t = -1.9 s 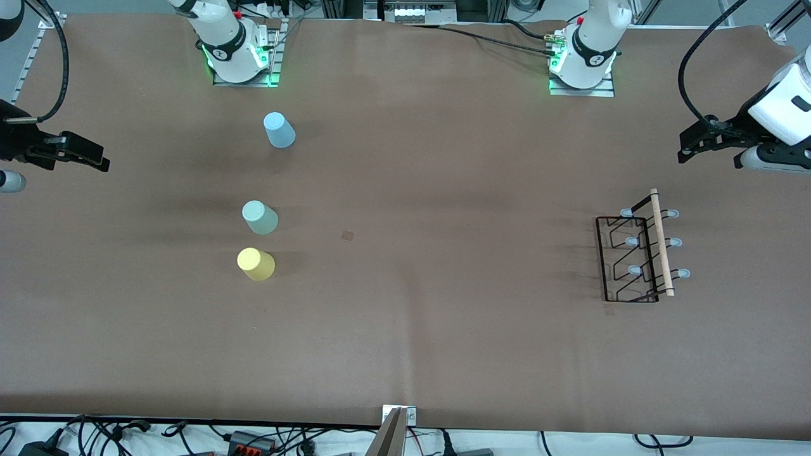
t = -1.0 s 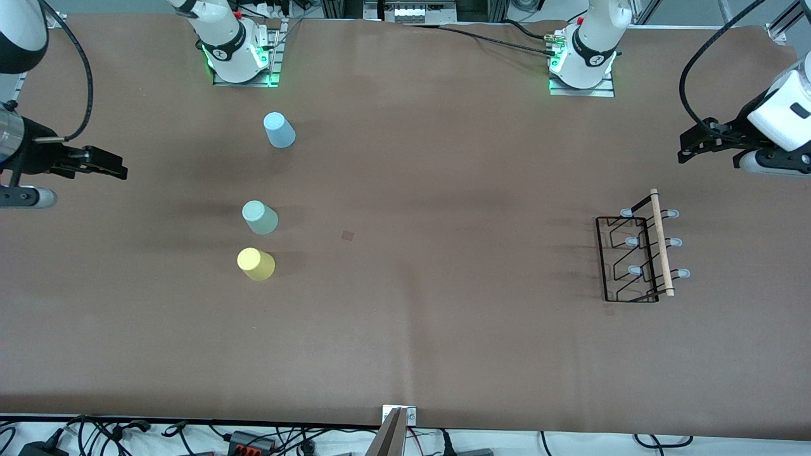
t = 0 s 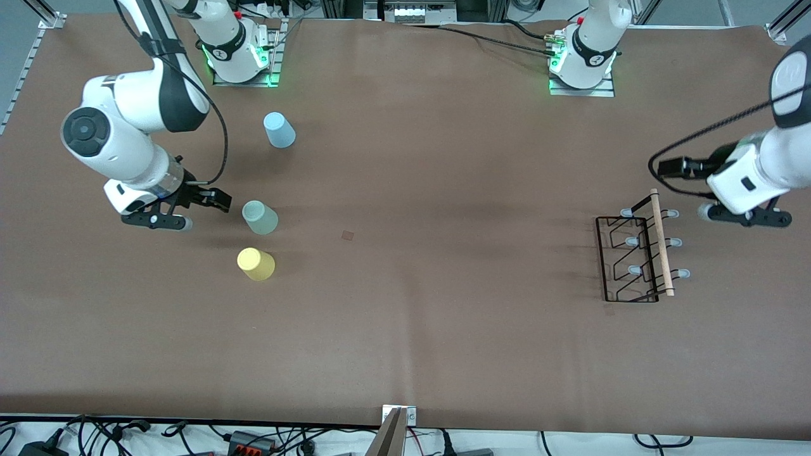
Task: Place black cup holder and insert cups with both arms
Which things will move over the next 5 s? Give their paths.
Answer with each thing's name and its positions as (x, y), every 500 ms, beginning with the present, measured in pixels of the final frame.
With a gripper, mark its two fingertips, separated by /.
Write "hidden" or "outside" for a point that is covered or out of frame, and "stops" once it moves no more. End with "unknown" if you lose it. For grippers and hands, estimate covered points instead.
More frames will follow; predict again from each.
black wire cup holder with wooden handle: (637, 251) (637, 251) (637, 251) (636, 251) (637, 254) (557, 248) (477, 233) (438, 216) (430, 211) stops
robot's left gripper: (660, 173)/(705, 178) (659, 228)/(701, 232) (644, 241)/(678, 246) (652, 239)/(659, 240) (653, 240)/(660, 241) (575, 232)/(582, 234) (477, 209)/(484, 209) (432, 195)/(439, 195) (423, 196)/(437, 197) (439, 180)/(480, 182) (536, 192)/(582, 204)
robot's right gripper: (189, 205)/(225, 209) (208, 202)/(243, 205) (223, 207)/(258, 209) (223, 207)/(258, 209) (224, 206)/(258, 210) (223, 206)/(258, 210) (223, 206)/(257, 210) (223, 206)/(257, 210) (223, 207)/(257, 211) (227, 208)/(261, 211) (235, 215)/(268, 218)

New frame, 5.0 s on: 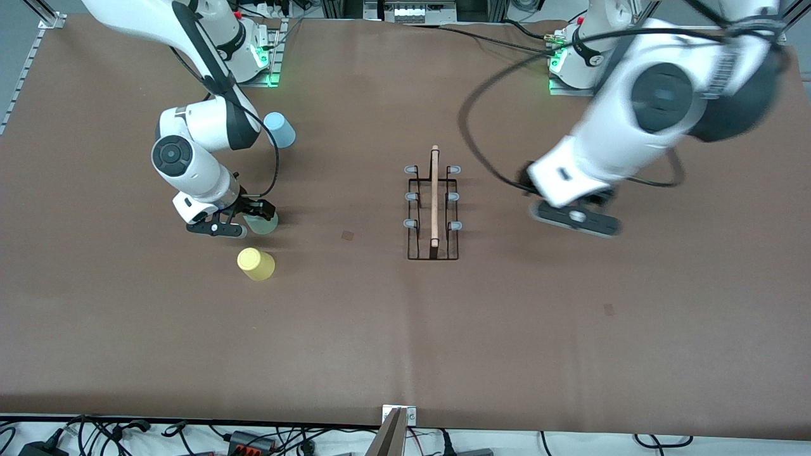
pale green cup: (260, 218) (260, 218) (260, 217) (278, 200) (361, 164) (409, 156) (412, 164) (413, 171) stops
robot's left gripper: (531, 191)/(577, 203) (606, 169)/(653, 179) (634, 175)/(682, 184) (653, 183)/(702, 187) (691, 178)/(740, 177) (686, 178)/(735, 178) (685, 179)/(735, 179) (684, 179)/(734, 179) (683, 177)/(733, 178) (674, 173)/(723, 174) (675, 173)/(725, 174)
robot's right gripper: (235, 214)/(267, 218) (240, 214)/(272, 217) (246, 218)/(269, 220) (251, 195)/(276, 200) (356, 152)/(379, 162) (398, 146)/(420, 157) (402, 156)/(423, 167) (378, 161)/(409, 176) (255, 208)/(291, 218) (236, 246)/(270, 246) (231, 257)/(266, 254)

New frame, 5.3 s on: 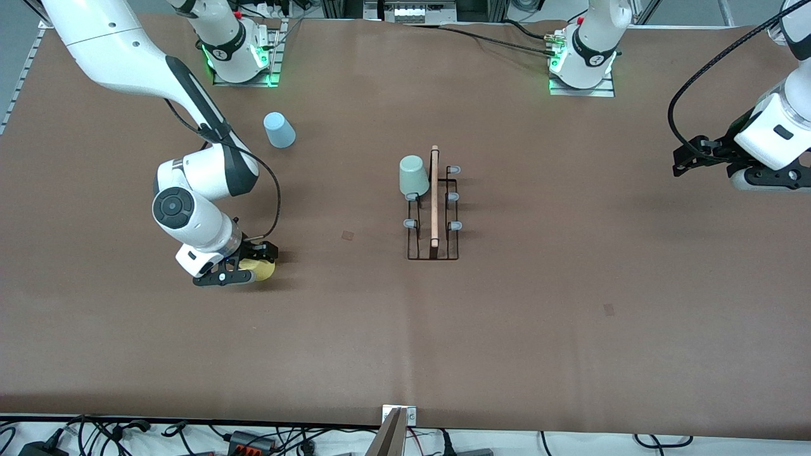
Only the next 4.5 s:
yellow cup: (256, 263) (257, 263) (280, 244) (331, 233) (382, 222) (411, 216) (410, 226) stops
robot's left gripper: (676, 172)/(726, 174) (669, 168)/(719, 170) (660, 160)/(709, 164) (660, 159)/(710, 162) (650, 144)/(699, 154) (672, 141)/(724, 150) (667, 164)/(718, 172) stops
robot's right gripper: (236, 263)/(270, 260) (241, 264)/(265, 262) (267, 234)/(293, 237) (364, 195)/(389, 203) (390, 203)/(415, 211) (399, 207)/(423, 215) (381, 207)/(415, 219) (244, 203)/(285, 215) (84, 188)/(133, 194) (4, 159)/(56, 166)

